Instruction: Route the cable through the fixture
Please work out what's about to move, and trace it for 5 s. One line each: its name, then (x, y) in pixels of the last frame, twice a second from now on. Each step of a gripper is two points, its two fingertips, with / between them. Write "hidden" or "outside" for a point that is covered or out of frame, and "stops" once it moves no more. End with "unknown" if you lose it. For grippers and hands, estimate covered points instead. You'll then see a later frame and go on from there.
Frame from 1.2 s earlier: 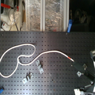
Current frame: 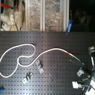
white cable with red band: (29, 56) (29, 56) (29, 56) (29, 56) (29, 55) (29, 55) stops
robot's right gripper: (86, 72)/(86, 71) (85, 72)/(85, 71) (84, 69)/(84, 68) (81, 69)/(82, 68) (80, 65)/(81, 65) (80, 66)/(81, 66) (79, 65)/(79, 64) (75, 65)/(76, 65) (77, 65)/(78, 64) (78, 64)/(78, 64) (74, 65)/(75, 65)

